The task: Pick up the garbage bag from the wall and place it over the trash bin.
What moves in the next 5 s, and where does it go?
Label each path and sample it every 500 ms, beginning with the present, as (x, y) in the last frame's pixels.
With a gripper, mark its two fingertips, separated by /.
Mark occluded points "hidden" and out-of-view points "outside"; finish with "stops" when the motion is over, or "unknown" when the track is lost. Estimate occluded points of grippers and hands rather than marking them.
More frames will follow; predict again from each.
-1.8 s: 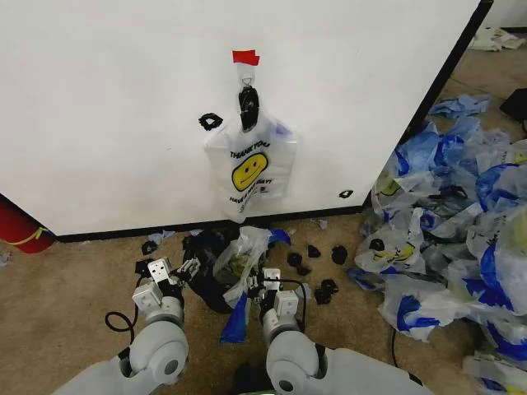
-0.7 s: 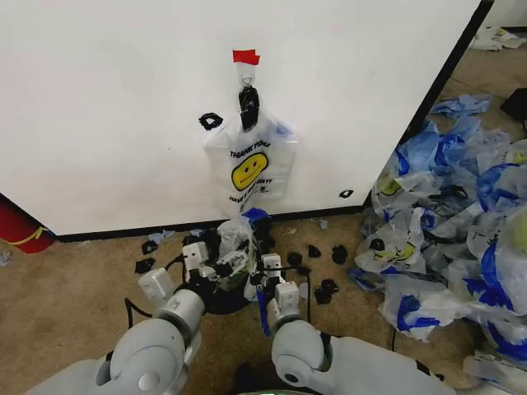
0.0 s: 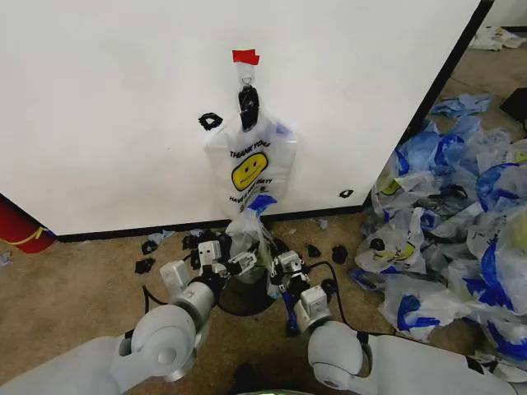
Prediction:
translucent smiley bag with blue handles: (259, 245) (257, 244) (256, 243) (257, 242) (263, 242) (271, 243) (272, 241) (273, 240) (273, 237) (272, 233) (267, 226)
round black trash bin: (244, 271) (244, 271) (243, 269) (245, 267) (252, 259) (261, 249) (267, 246) (274, 242) (277, 238) (274, 232) (268, 223)
robot's left gripper: (230, 251)/(257, 244) (237, 248)/(264, 241) (241, 246)/(264, 241) (248, 246)/(255, 245) (246, 246)/(246, 246) (234, 244)/(234, 244) (224, 245)/(224, 245) (214, 241)/(214, 241) (218, 233)/(231, 230) (230, 231)/(255, 216) (221, 210)/(251, 213)
robot's right gripper: (272, 242)/(271, 242) (269, 243)/(269, 243) (269, 241)/(268, 241) (270, 240)/(269, 240) (279, 233)/(278, 233) (295, 225)/(295, 225) (308, 219)/(307, 219) (318, 219)/(317, 219) (314, 218)/(314, 218) (310, 206)/(309, 206) (309, 201)/(308, 201)

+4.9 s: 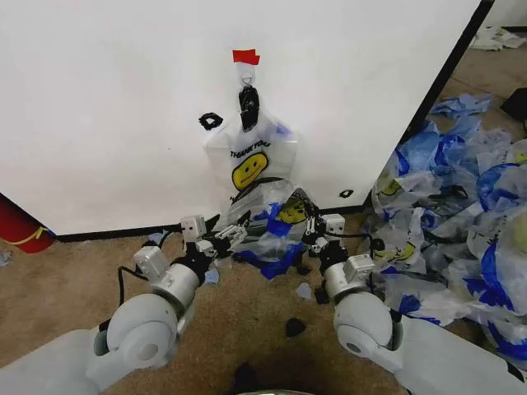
translucent smiley bag with blue handles: (268, 225) (266, 226) (259, 232) (253, 231) (250, 232) (250, 234) (248, 239) (247, 251) (249, 253) (259, 243) (264, 235)
round black trash bin: (268, 223) (266, 223) (259, 227) (254, 226) (251, 226) (251, 228) (251, 234) (251, 248) (255, 250) (266, 239) (269, 231)
robot's left gripper: (220, 213)/(249, 212) (229, 215)/(258, 229) (223, 205)/(248, 230) (220, 205)/(245, 230) (217, 202)/(242, 225) (224, 206)/(234, 214) (225, 206)/(229, 209) (218, 201)/(222, 204) (209, 201)/(213, 203) (208, 192)/(225, 203) (211, 197)/(242, 220)
robot's right gripper: (308, 201)/(308, 201) (305, 200)/(304, 200) (294, 205)/(293, 205) (291, 203)/(290, 203) (288, 204)/(287, 204) (288, 205)/(287, 205) (287, 211)/(287, 211) (292, 228)/(291, 228) (292, 229)/(291, 229) (304, 217)/(303, 217) (308, 210)/(307, 210)

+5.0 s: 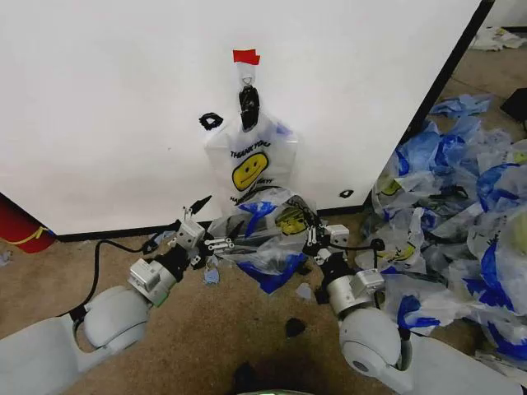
translucent smiley bag with blue handles: (264, 235) (259, 243) (257, 247) (256, 246) (257, 246) (257, 248) (250, 249) (248, 246) (251, 245) (253, 240) (256, 236)
round black trash bin: (269, 231) (266, 237) (262, 241) (260, 240) (261, 240) (261, 243) (259, 253) (254, 257) (254, 248) (255, 238) (256, 233)
robot's left gripper: (211, 197)/(242, 220) (211, 199)/(239, 219) (223, 205)/(236, 214) (226, 211)/(236, 218) (230, 214)/(233, 217) (229, 211)/(229, 211) (211, 203)/(211, 203) (203, 208)/(203, 208) (210, 224)/(210, 224) (219, 234)/(219, 234) (225, 240)/(225, 240)
robot's right gripper: (308, 210)/(307, 210) (302, 215)/(302, 215) (299, 218)/(298, 218) (299, 217)/(298, 217) (300, 217)/(299, 217) (300, 219)/(299, 219) (298, 227)/(297, 227) (293, 228)/(293, 228) (293, 220)/(292, 220) (297, 208)/(297, 208) (299, 204)/(298, 204)

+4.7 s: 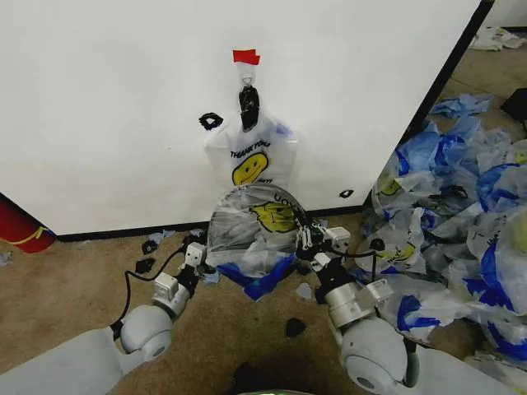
translucent smiley bag with blue handles: (254, 238) (257, 236) (259, 235) (259, 237) (262, 234) (263, 229) (264, 218) (268, 207) (271, 209) (268, 208) (266, 207)
round black trash bin: (255, 235) (257, 232) (259, 230) (260, 232) (263, 229) (264, 224) (266, 215) (271, 206) (273, 208) (271, 207) (269, 205)
robot's left gripper: (222, 236)/(222, 236) (227, 241)/(227, 241) (218, 231)/(226, 234) (200, 218)/(224, 227) (186, 207)/(217, 216) (179, 193)/(212, 201) (179, 191)/(214, 192) (197, 237)/(230, 228) (198, 240)/(229, 229) (206, 245)/(235, 231) (213, 242)/(232, 232)
robot's right gripper: (299, 206)/(298, 206) (300, 203)/(299, 203) (301, 204)/(300, 204) (301, 205)/(301, 205) (304, 203)/(303, 203) (307, 203)/(307, 203) (310, 196)/(309, 196) (318, 193)/(318, 192) (320, 193)/(319, 193) (316, 190)/(316, 190) (315, 191)/(314, 191)

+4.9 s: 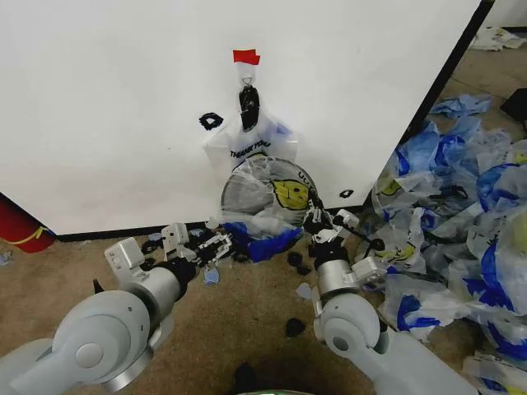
translucent smiley bag with blue handles: (265, 207) (268, 207) (266, 204) (261, 204) (256, 204) (254, 204) (256, 203) (258, 203) (259, 203) (257, 205) (253, 210)
round black trash bin: (268, 205) (270, 206) (268, 203) (264, 204) (260, 205) (258, 206) (260, 205) (261, 204) (261, 199) (259, 200) (254, 206)
robot's left gripper: (211, 243)/(233, 231) (219, 236)/(225, 233) (216, 238)/(237, 226) (217, 242)/(243, 227) (230, 238)/(243, 230) (231, 238)/(243, 231) (235, 238)/(244, 232) (242, 238)/(242, 238) (249, 257)/(249, 257) (259, 270)/(260, 270) (248, 275)/(248, 275)
robot's right gripper: (314, 191)/(314, 191) (316, 191)/(315, 191) (314, 189)/(314, 188) (307, 191)/(306, 190) (304, 190)/(304, 190) (303, 190)/(302, 190) (304, 190)/(304, 189) (305, 188)/(305, 188) (308, 183)/(307, 183) (302, 189)/(301, 188) (301, 193)/(301, 193)

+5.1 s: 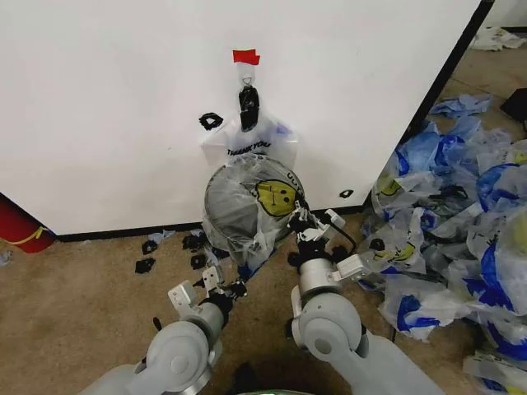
translucent smiley bag with blue handles: (252, 211) (252, 213) (253, 214) (256, 216) (261, 224) (249, 237) (246, 253) (248, 261) (248, 261) (249, 264) (250, 269)
round black trash bin: (254, 207) (253, 208) (255, 210) (258, 210) (261, 217) (249, 231) (247, 250) (249, 259) (249, 259) (249, 263) (249, 268)
robot's left gripper: (247, 275)/(247, 275) (245, 277)/(245, 277) (239, 278)/(241, 277) (227, 276)/(242, 268) (190, 245)/(220, 233) (204, 233)/(228, 219) (224, 251)/(245, 239) (245, 256)/(256, 250) (256, 253)/(256, 253) (260, 250)/(260, 250) (272, 256)/(272, 255)
robot's right gripper: (301, 193)/(301, 193) (301, 195)/(300, 194) (301, 195)/(300, 194) (303, 196)/(303, 196) (307, 203)/(306, 203) (290, 216)/(290, 216) (281, 225)/(281, 225) (279, 231)/(279, 231) (278, 226)/(277, 226) (277, 224)/(277, 224) (277, 233)/(276, 233)

